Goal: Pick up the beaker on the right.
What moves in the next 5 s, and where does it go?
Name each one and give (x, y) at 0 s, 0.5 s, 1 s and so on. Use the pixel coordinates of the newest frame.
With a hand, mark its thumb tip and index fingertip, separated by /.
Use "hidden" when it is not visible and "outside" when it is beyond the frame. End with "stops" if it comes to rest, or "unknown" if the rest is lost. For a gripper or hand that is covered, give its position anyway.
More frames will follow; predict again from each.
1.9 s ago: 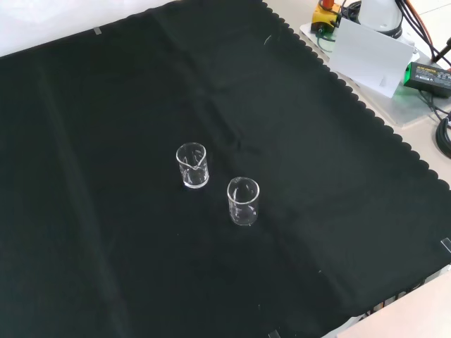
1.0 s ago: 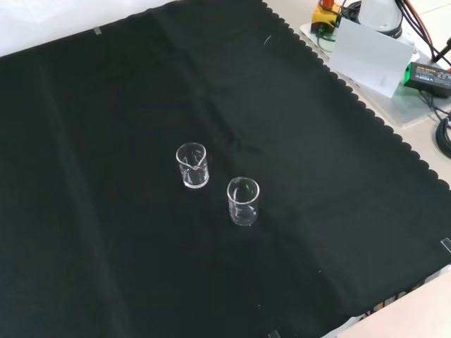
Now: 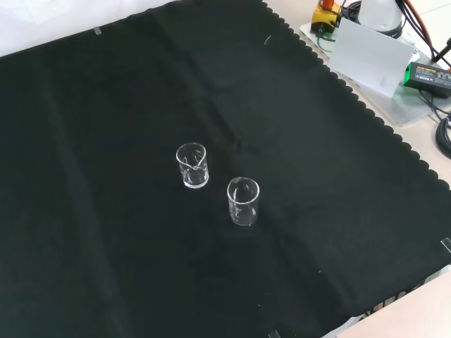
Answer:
white robot hand: outside outside (195, 41)/(153, 34) (192, 60)/(150, 55) (196, 94)/(152, 93) (203, 120)/(156, 123) (206, 130)/(157, 136) (208, 135)/(158, 144) (209, 140)/(159, 151) (211, 145)/(161, 157) (214, 150)/(164, 164)

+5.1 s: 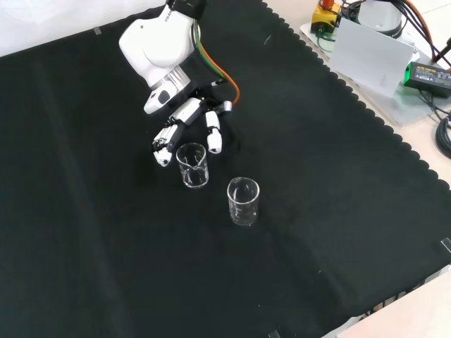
white robot hand: (215, 151)/(165, 165) (214, 152)/(165, 165) (215, 153)/(165, 167) (215, 155)/(166, 168) (216, 156)/(166, 170) (215, 157)/(166, 171) (214, 158)/(166, 172) (214, 160)/(165, 174) (214, 164)/(167, 177) (213, 166)/(175, 175) (214, 167)/(183, 177)

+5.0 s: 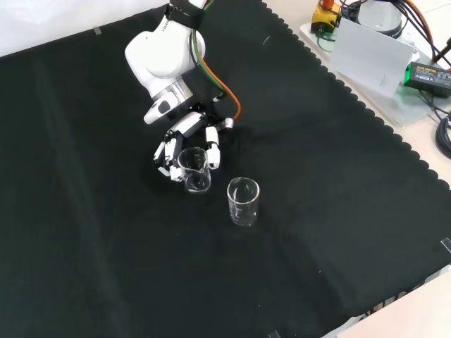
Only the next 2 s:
clear glass beaker: (195, 170) (193, 163) (192, 154) (195, 147) (199, 141)
white robot hand: (214, 167)/(183, 177) (211, 159)/(180, 168) (211, 151)/(176, 160) (215, 145)/(180, 153) (218, 139)/(183, 146)

